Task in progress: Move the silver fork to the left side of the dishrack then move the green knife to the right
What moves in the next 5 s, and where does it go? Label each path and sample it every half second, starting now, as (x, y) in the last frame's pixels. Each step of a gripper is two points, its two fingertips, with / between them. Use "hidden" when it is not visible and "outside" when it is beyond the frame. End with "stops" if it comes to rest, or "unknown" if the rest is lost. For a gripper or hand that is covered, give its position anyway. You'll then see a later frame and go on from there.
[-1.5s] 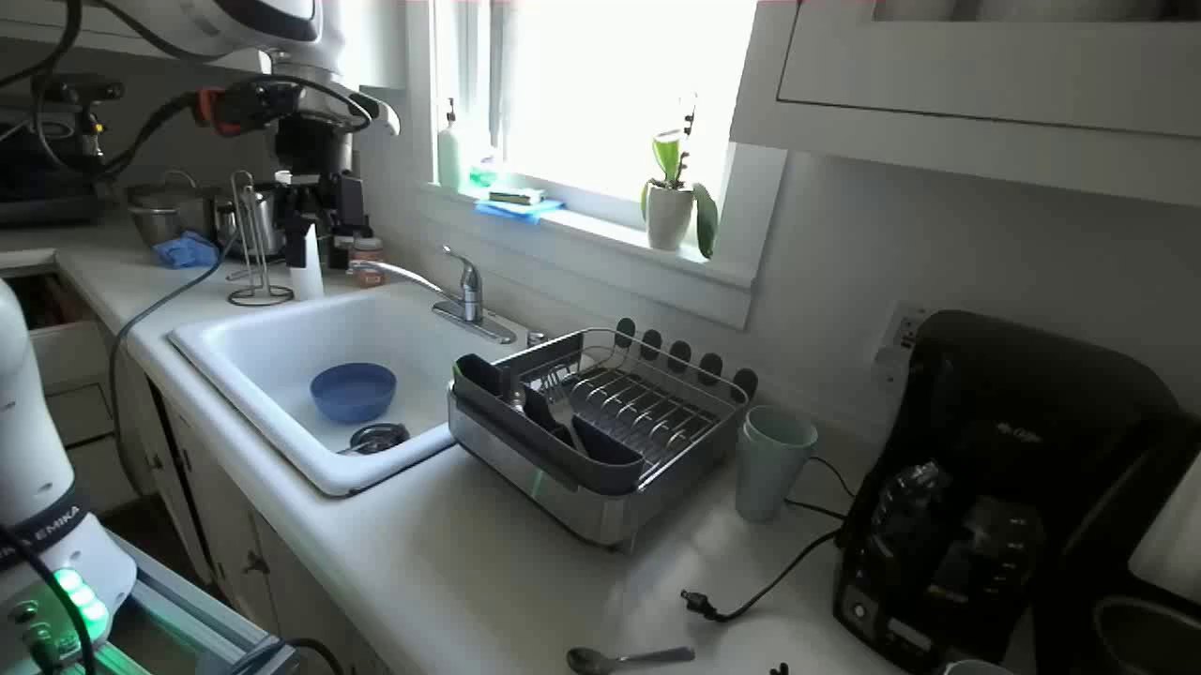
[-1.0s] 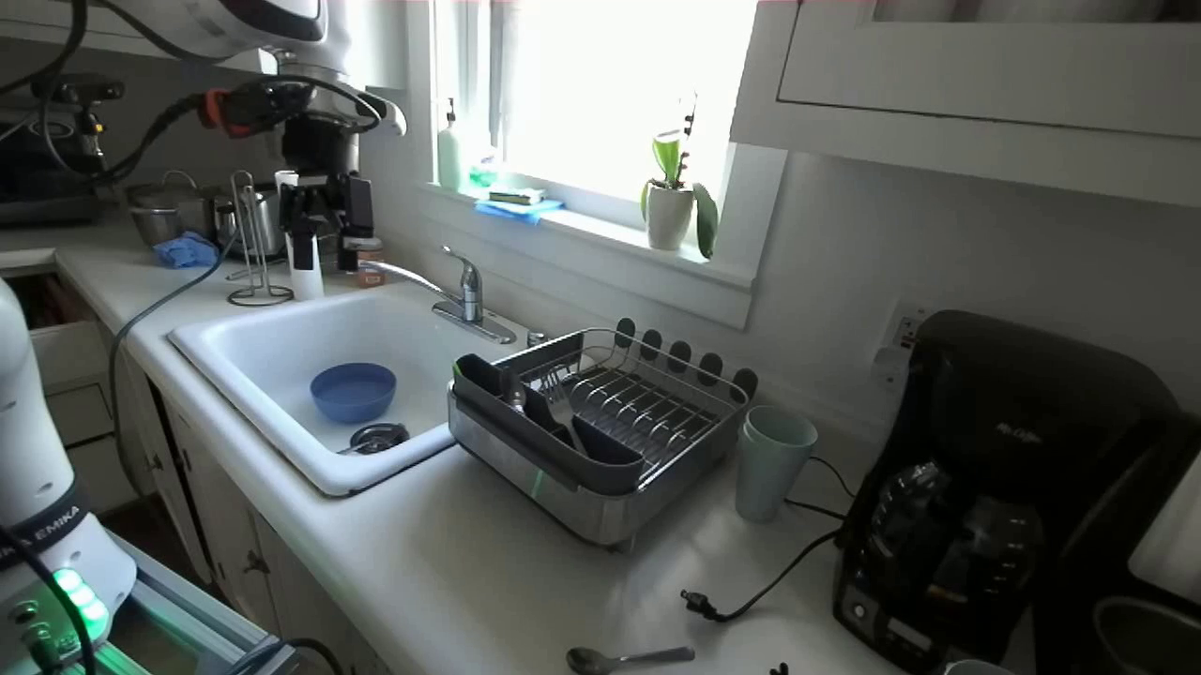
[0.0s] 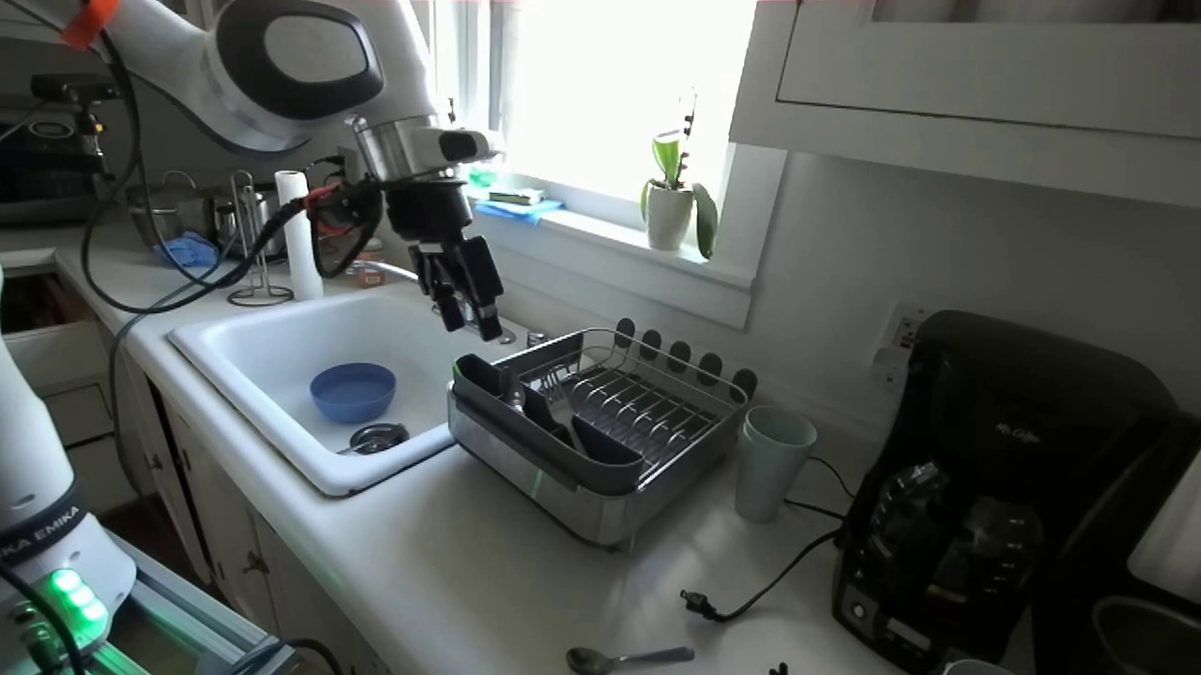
silver fork: (574, 437) (574, 437) (574, 437) (574, 437) (576, 437) (578, 436) (582, 423) (585, 378) (563, 331) (512, 285) (472, 278)
gripper: (493, 337)/(461, 329) (505, 366)/(479, 350) (530, 369)/(505, 352) (553, 381)/(532, 361) (563, 389)/(553, 380) (569, 384)/(569, 383) (576, 375)/(575, 374) (578, 322)/(577, 321) (555, 271)/(555, 270) (503, 219)/(503, 219) (461, 225)/(460, 224)

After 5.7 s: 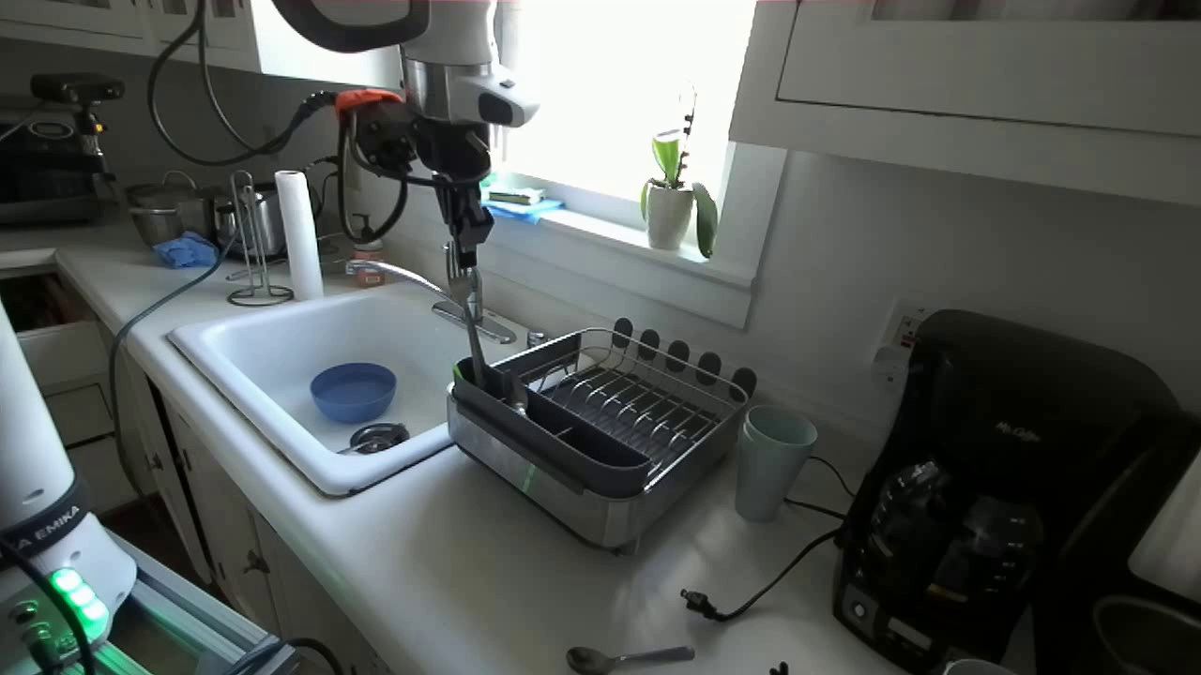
silver fork: (467, 317) (482, 349) (484, 379) stops
green plastic knife: (480, 414) (480, 414) (480, 414) (480, 414) (480, 414) (480, 414) (480, 414) (480, 414) (473, 395) (466, 374) (461, 350)
gripper: (468, 267)/(467, 266) (486, 306)/(485, 305) (492, 333)/(485, 323) (493, 337)/(472, 312) (492, 332)/(466, 302) (461, 349)/(437, 317) (444, 372)/(431, 344) (447, 362)/(442, 340) (454, 346)/(453, 344) (456, 345)/(455, 343) (454, 317)/(454, 315)

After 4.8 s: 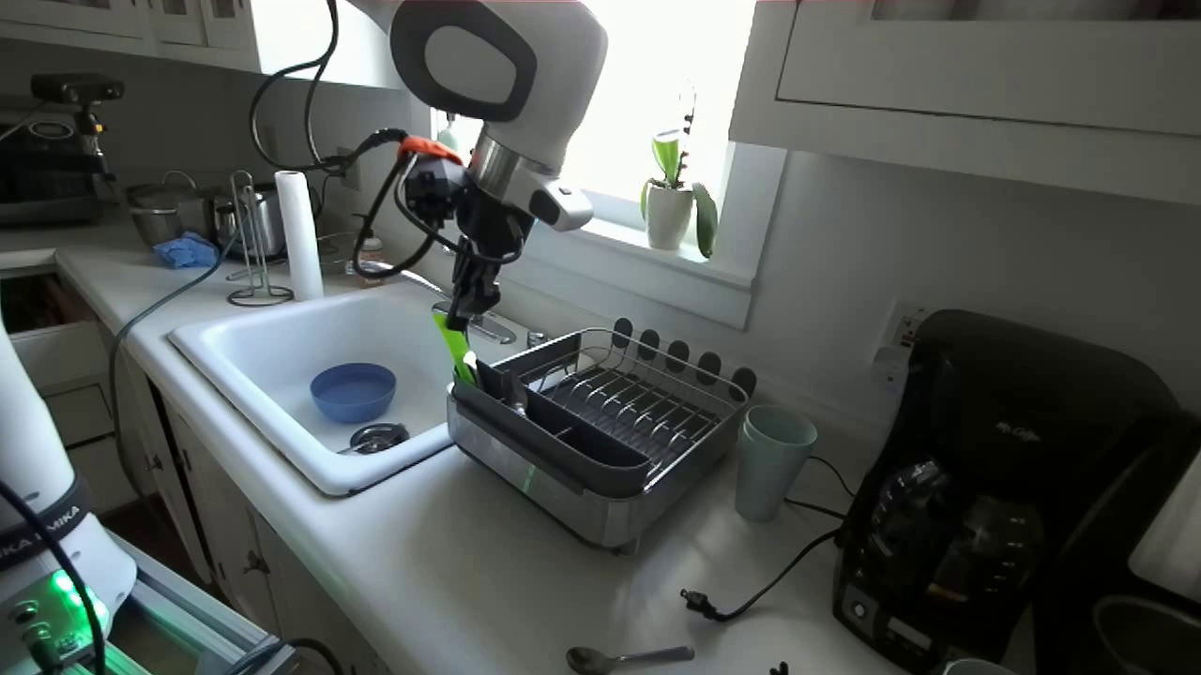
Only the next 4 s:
green plastic knife: (463, 364) (458, 329) (462, 292) (497, 331) (556, 373) (571, 410) (569, 445) stops
gripper: (455, 331)/(455, 330) (452, 291)/(452, 290) (458, 255)/(458, 253) (493, 289)/(493, 287) (553, 332)/(552, 330) (589, 363)/(588, 362) (597, 388)/(591, 368) (620, 353)/(602, 315) (599, 260)/(568, 222)

